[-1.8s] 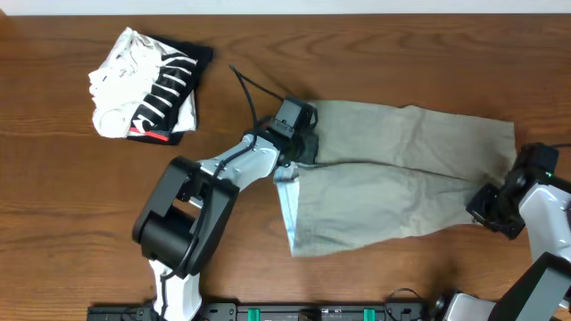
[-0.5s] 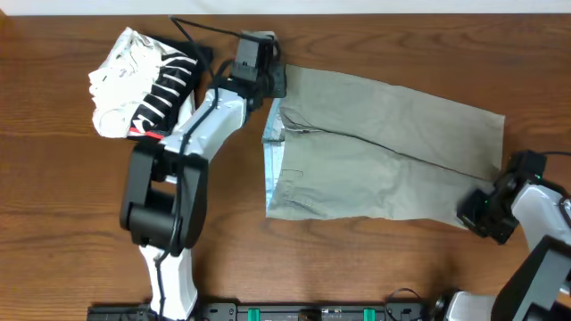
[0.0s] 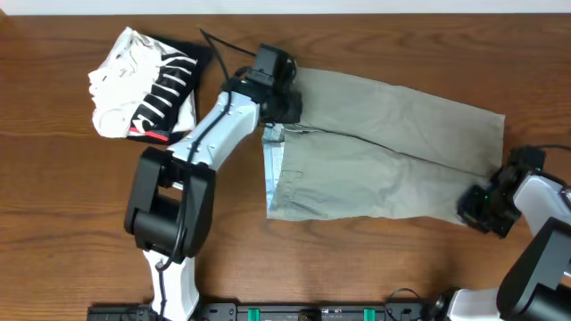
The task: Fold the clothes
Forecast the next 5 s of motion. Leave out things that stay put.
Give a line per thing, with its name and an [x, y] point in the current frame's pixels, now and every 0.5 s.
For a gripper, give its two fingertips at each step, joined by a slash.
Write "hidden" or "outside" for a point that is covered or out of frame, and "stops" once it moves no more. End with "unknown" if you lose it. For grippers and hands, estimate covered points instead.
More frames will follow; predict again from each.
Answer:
khaki shorts: [375, 150] [378, 151] [379, 152] [379, 152] [383, 147] [388, 140] [393, 136] stops
robot's left gripper: [295, 110]/[295, 110] [299, 121]/[299, 121] [285, 125]/[286, 125] [272, 137]/[273, 138] [263, 130]/[264, 130] [264, 147]/[265, 147] [270, 160]/[290, 162] [294, 205]/[313, 210] [296, 213]/[315, 220] [302, 217]/[318, 222] [313, 219]/[314, 219]
robot's right gripper: [465, 223]/[466, 224] [446, 225]/[458, 233] [477, 158]/[480, 160] [468, 151]/[468, 151] [475, 110]/[475, 110] [458, 100]/[467, 103] [465, 101]/[485, 110] [472, 117]/[494, 126] [474, 117]/[496, 127] stops

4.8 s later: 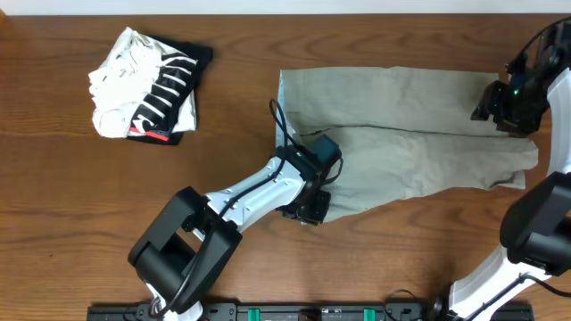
khaki shorts: [393, 136] [399, 130] [404, 125] [405, 123] [402, 123] stops
robot's left gripper: [306, 217]/[317, 221] [316, 217]/[316, 217] [319, 156]/[320, 156] [314, 104]/[314, 104] [309, 93]/[310, 93] [309, 90]/[309, 90] [307, 95]/[308, 96] [305, 102]/[306, 102] [303, 107]/[304, 107] stops
robot's right gripper: [473, 117]/[495, 127] [501, 128]/[523, 141] [502, 134]/[522, 149] [486, 132]/[510, 148] [469, 172]/[491, 193] [452, 184]/[466, 196] [465, 174]/[465, 174] [481, 146]/[482, 146] [490, 133]/[493, 135] [528, 163]/[533, 168] [514, 166]/[528, 176]

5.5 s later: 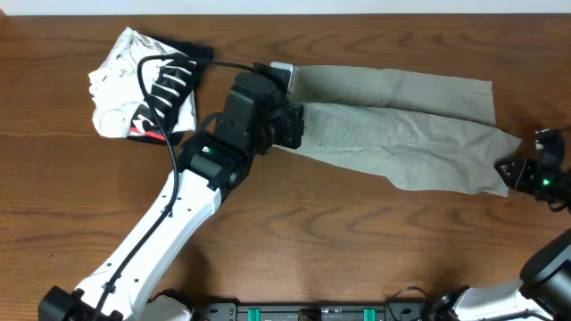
khaki shorts: [401, 125] [401, 125] [401, 125] [401, 125] [399, 125] [395, 127] [390, 133] [381, 150] [373, 167] [368, 137] [374, 45]
robot's left gripper: [302, 107]/[302, 107] [301, 107]/[302, 107] [301, 107]/[302, 107] [301, 107]/[302, 107] [301, 107]/[302, 107] [285, 105]/[286, 105] [257, 93]/[258, 94] [235, 82]/[237, 83] [225, 123]/[226, 124] [271, 72]/[272, 73] outside
robot's right gripper: [497, 166]/[506, 169] [494, 166]/[504, 168] [491, 163]/[500, 166] [490, 160]/[498, 162] [490, 160]/[490, 160] [502, 148]/[502, 148] [542, 135]/[542, 135] outside outside [556, 98]/[556, 98] outside

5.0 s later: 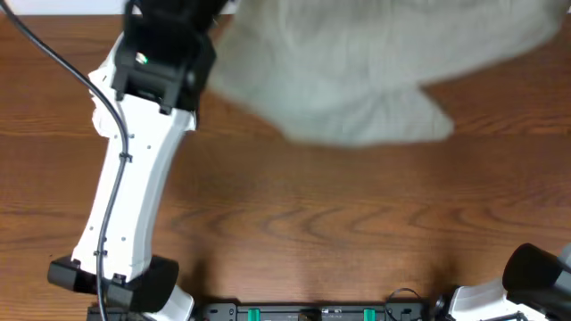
khaki shorts: [370, 45] [425, 58] [421, 81] stops
robot's left gripper: outside outside [280, 81]/[280, 81] [365, 94]/[365, 94] [401, 111]/[402, 111] [405, 127]/[406, 127] [399, 140]/[400, 140] [379, 158]/[380, 158] [370, 142]/[370, 142] [408, 142]/[409, 143] [398, 141]/[398, 141]
robot's right gripper: outside [538, 13]/[538, 13] [479, 99]/[479, 99] [478, 103]/[478, 103] [498, 107]/[498, 107] [500, 109]/[500, 109] [500, 111]/[500, 111] [500, 115]/[500, 115] [505, 119]/[505, 119] stops

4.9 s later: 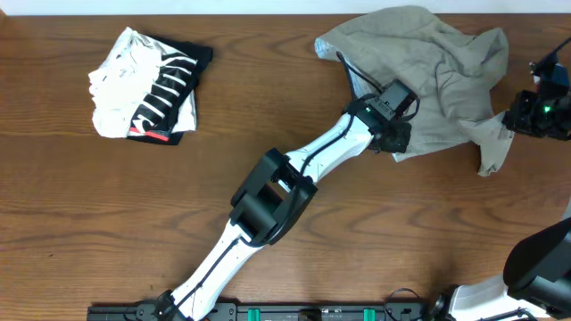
khaki shorts: [419, 84] [414, 87] [393, 114] [377, 129] [377, 129] [377, 129] [377, 129] [377, 129] [382, 127] [388, 121] [385, 127]
robot's left gripper: [398, 141]/[399, 141] [375, 152]/[376, 152] [298, 156]/[298, 156] [272, 171]/[273, 171] [269, 171]/[270, 171] [267, 170]/[268, 170] [259, 168]/[260, 168] [259, 167]/[260, 167] [259, 167]/[260, 167] [259, 167]/[260, 167] [267, 115]/[267, 115]
robot's right gripper: [504, 119]/[506, 119] [505, 120]/[508, 121] [503, 129]/[503, 129] [480, 164]/[481, 165] [462, 191]/[462, 191] [484, 163]/[484, 163] [474, 168]/[474, 168] [460, 187]/[460, 187] [472, 158]/[472, 158] [478, 144]/[482, 146] [478, 140]/[502, 152]

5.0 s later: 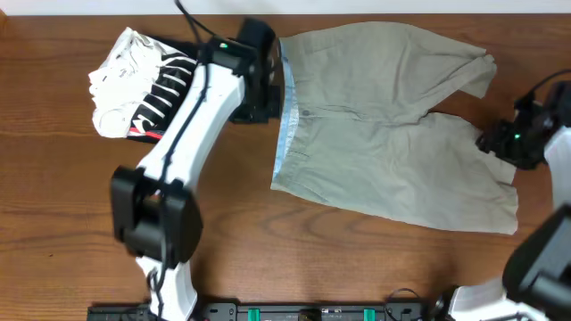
khaki shorts: [385, 127] [385, 127] [385, 127] [385, 128] [380, 132] [367, 139] [355, 143] [350, 144] stops
robot's left gripper: [267, 115]/[267, 115] [303, 119]/[310, 120] [297, 120]/[309, 121] [305, 124]/[307, 125] [292, 124]/[293, 124] [272, 140]/[273, 140] [262, 148]/[263, 148] [252, 154]/[257, 153] [256, 99]/[272, 97] [257, 119]/[271, 118] [254, 120]/[267, 119]
robot's right gripper: [478, 140]/[502, 152] [469, 141]/[498, 156] [462, 148]/[491, 162] [457, 154]/[486, 167] [458, 155]/[487, 169] [457, 155]/[488, 170] [457, 155]/[488, 170] [457, 155]/[488, 169] [469, 109]/[469, 109] [430, 78]/[430, 78] [426, 103]/[426, 103]

